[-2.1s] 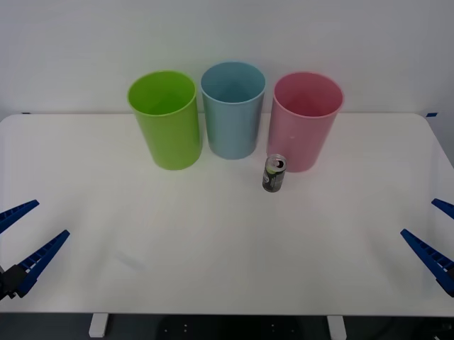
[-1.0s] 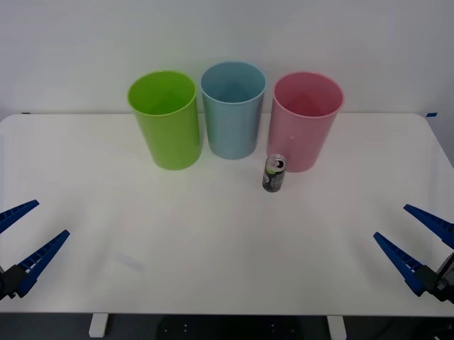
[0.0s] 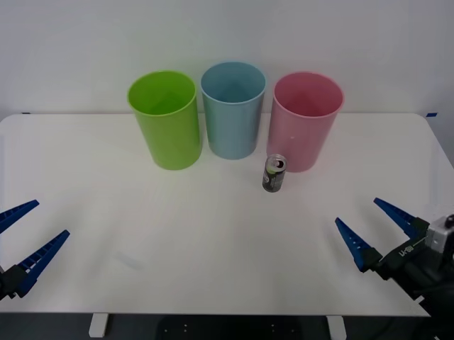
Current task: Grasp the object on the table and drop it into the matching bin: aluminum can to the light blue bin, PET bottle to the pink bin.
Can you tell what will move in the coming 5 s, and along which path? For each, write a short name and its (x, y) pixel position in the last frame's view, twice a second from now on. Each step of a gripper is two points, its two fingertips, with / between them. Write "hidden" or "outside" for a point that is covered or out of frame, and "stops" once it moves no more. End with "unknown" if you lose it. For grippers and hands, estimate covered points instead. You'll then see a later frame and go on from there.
robot's right gripper: (339, 219)/(374, 201) (317, 214)/(356, 200) (299, 207)/(339, 197) (287, 202)/(329, 196) (275, 202)/(318, 196) (264, 195)/(305, 189) (258, 190)/(297, 184) (253, 182)/(291, 176) (251, 175)/(287, 170) (252, 173)/(283, 169) (265, 171)/(269, 171)

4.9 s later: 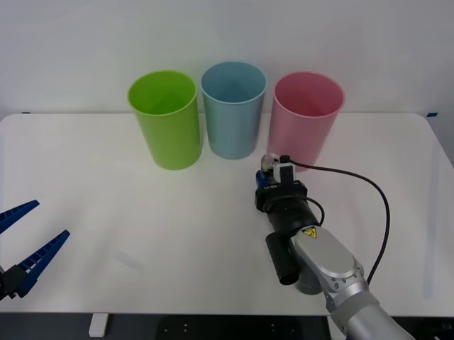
black aluminum soda can: (270, 172) (277, 169) (284, 166) (291, 157) (297, 127) (298, 96) (279, 66) (252, 48) (233, 39) (229, 39) hidden
robot's right gripper: (264, 171)/(271, 170) (267, 168)/(269, 167) (277, 170)/(280, 170) (283, 154)/(286, 154) (292, 129)/(295, 127) (283, 91)/(285, 90) (268, 59)/(270, 58) (240, 47)/(242, 46) (221, 36)/(223, 35) (217, 37)/(226, 35) (205, 40)/(242, 30)

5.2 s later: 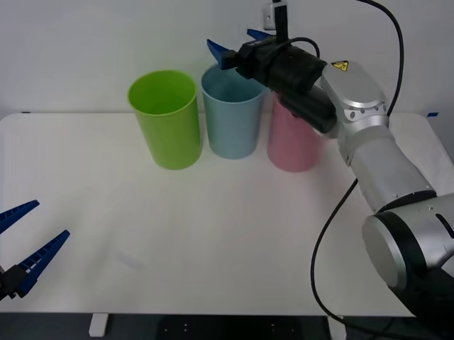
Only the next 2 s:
robot's right gripper: (209, 40)/(245, 31) (230, 50)/(265, 37) (266, 75)/(300, 58) (307, 121)/(339, 96) (339, 174)/(370, 142)

